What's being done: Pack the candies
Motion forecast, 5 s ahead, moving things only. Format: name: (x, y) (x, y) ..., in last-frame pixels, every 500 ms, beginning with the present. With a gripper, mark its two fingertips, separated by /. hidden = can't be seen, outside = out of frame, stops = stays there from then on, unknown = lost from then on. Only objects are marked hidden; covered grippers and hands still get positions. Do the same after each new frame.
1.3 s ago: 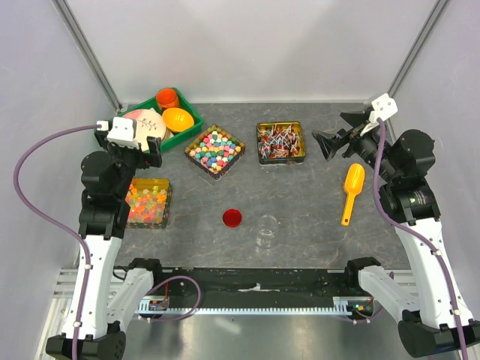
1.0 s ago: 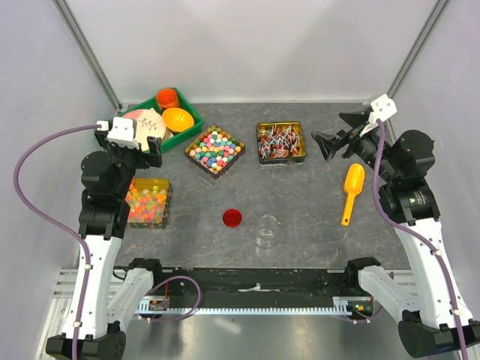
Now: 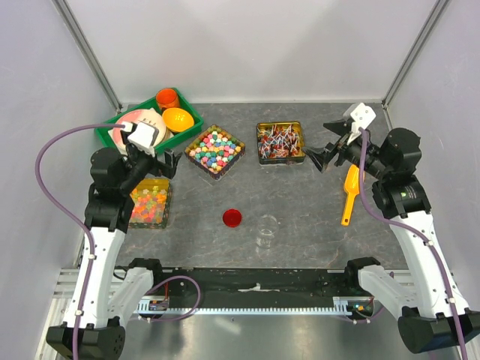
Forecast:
yellow plastic scoop: (352, 191) (352, 191) (352, 191) (352, 191) (352, 191) (352, 191) (352, 191) (352, 191) (352, 191) (348, 191) (338, 186)
robot's left gripper: (155, 138)/(181, 151) (159, 142)/(184, 155) (162, 146)/(186, 159) (163, 150)/(186, 161) (161, 154)/(183, 164) (158, 157)/(181, 168) (158, 159)/(181, 169) (159, 160)/(182, 171) stops
robot's right gripper: (303, 147)/(323, 124) (299, 147)/(318, 127) (293, 152)/(310, 133) (287, 157)/(304, 138) (289, 156)/(307, 138) (318, 166)/(341, 154) (343, 186)/(365, 179) (346, 196)/(365, 192) (346, 200)/(362, 196) (346, 202)/(352, 200) (340, 196)/(345, 194)

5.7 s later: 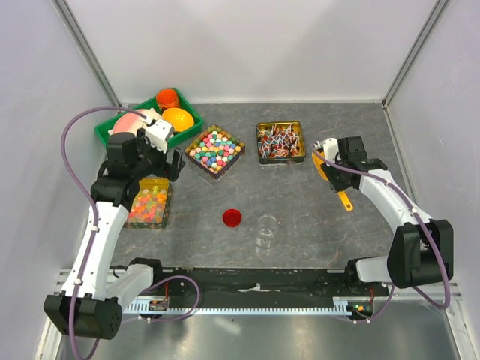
yellow plastic scoop: (330, 178) (304, 177) (278, 175) (252, 174) stops
robot's left gripper: (162, 150)/(185, 162) (199, 148)/(215, 169) (220, 145)/(231, 166) (231, 151)/(238, 164) (236, 159)/(236, 159) (235, 162)/(235, 162) stops
robot's right gripper: (333, 187)/(338, 184) (311, 169)/(316, 165) (279, 176)/(282, 170) (268, 179)/(270, 172) (266, 177)/(269, 170) (265, 180)/(269, 168) (260, 181)/(264, 170) (260, 182)/(264, 169) (259, 180)/(264, 167) (259, 178)/(264, 164) (259, 178)/(265, 162)

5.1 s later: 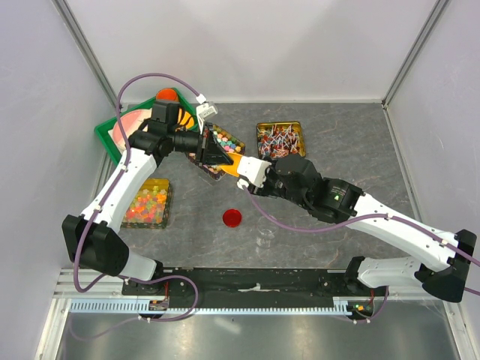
yellow plastic scoop: (249, 172) (248, 172) (250, 166) (281, 155) (293, 156) (294, 157) (295, 157) (296, 157) stops
square tin of multicoloured star candies: (215, 151) (215, 151) (215, 151) (215, 151) (215, 151) (215, 151) (216, 151) (217, 156) (215, 166) stops
robot's left gripper: (234, 163)/(234, 163) (233, 163)/(233, 163) (223, 151)/(228, 160) (197, 130)/(216, 138) (185, 141)/(204, 147) (185, 144)/(200, 149) (189, 147)/(195, 149) (190, 157)/(191, 157) (186, 168)/(190, 170) (189, 141)/(198, 144) (202, 148)/(211, 151)
robot's right gripper: (259, 178)/(265, 162) (260, 177)/(262, 169) (262, 172)/(265, 165) (294, 158)/(299, 152) (302, 163)/(306, 157) (301, 164)/(306, 158) (301, 165)/(306, 160) (302, 164)/(307, 158) stops

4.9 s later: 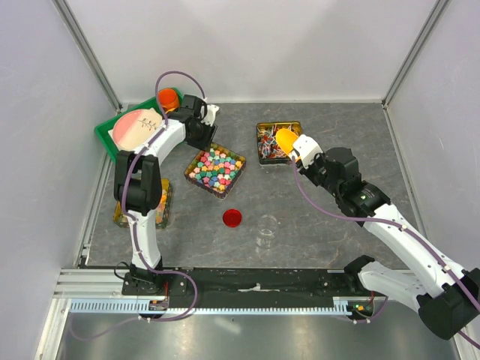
yellow plastic scoop: (299, 157) (301, 156) (301, 156) (300, 156) (299, 157) (299, 157) (297, 156) (261, 148) (249, 150) (241, 151) (243, 150)
robot's left gripper: (201, 147)/(210, 151) (204, 147)/(213, 150) (201, 144)/(210, 148) (202, 148)/(207, 151) (203, 148)/(206, 150) (205, 152)/(205, 152) (203, 158)/(203, 158) (200, 164)/(200, 164) (196, 162)/(196, 162) (197, 162)/(197, 162) (206, 166)/(206, 166)
robot's right gripper: (304, 164)/(309, 159) (305, 164)/(310, 158) (306, 163)/(312, 158) (306, 165)/(311, 159) (305, 165)/(310, 160) (305, 165)/(310, 160) (303, 164)/(308, 159) (272, 154)/(274, 147) (248, 154)/(248, 147) (247, 154)/(245, 147) (241, 152)/(239, 146)

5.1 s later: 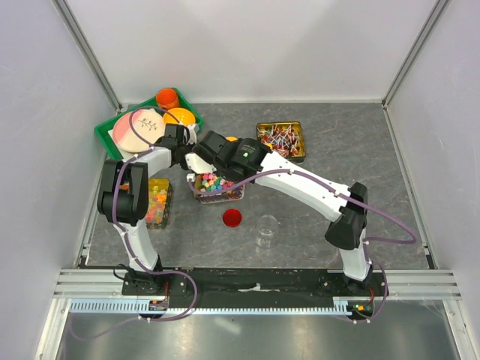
yellow plastic scoop: (243, 150) (245, 151) (245, 151) (245, 151) (239, 156) (231, 163) (227, 167) (223, 171) (220, 175) (218, 177) (221, 179)
square tin of multicoloured star candies: (217, 178) (218, 175) (218, 175) (218, 174) (214, 169) stops
robot's left gripper: (206, 167)/(206, 167) (203, 161)/(203, 161) (207, 160)/(207, 160) (206, 160)/(206, 160) (196, 157)/(196, 157) (194, 157)/(194, 157) (193, 157)/(193, 157) (193, 159)/(193, 159) stops
robot's right gripper: (243, 150)/(241, 143) (246, 152)/(244, 145) (246, 152)/(244, 145) (246, 152)/(245, 145) (248, 153)/(246, 146) (245, 162)/(242, 156) (240, 161)/(237, 155) (235, 166)/(232, 161) (232, 177)/(230, 171) (231, 181)/(231, 175) (232, 184)/(232, 177)

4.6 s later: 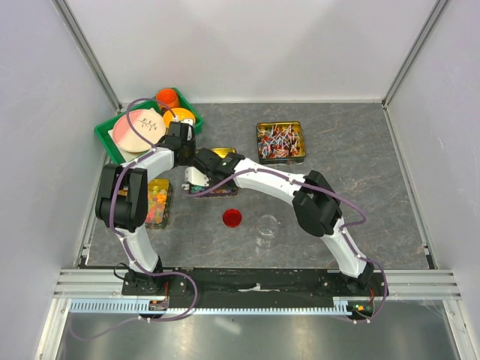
yellow plastic scoop: (218, 178) (221, 179) (225, 179) (236, 173) (264, 168) (290, 187) (304, 201) (306, 208) (304, 211) (302, 212) (300, 212)
square tin of multicoloured star candies: (213, 172) (213, 172) (213, 173) (214, 173) (214, 172) (213, 173) (213, 178) (211, 177) (206, 175) stops
robot's right gripper: (232, 182)/(231, 176) (231, 184)/(232, 178) (232, 184)/(232, 178) (242, 176)/(243, 170) (270, 170)/(271, 163) (300, 196)/(301, 189) (311, 206)/(311, 199) (314, 212)/(313, 205) stops

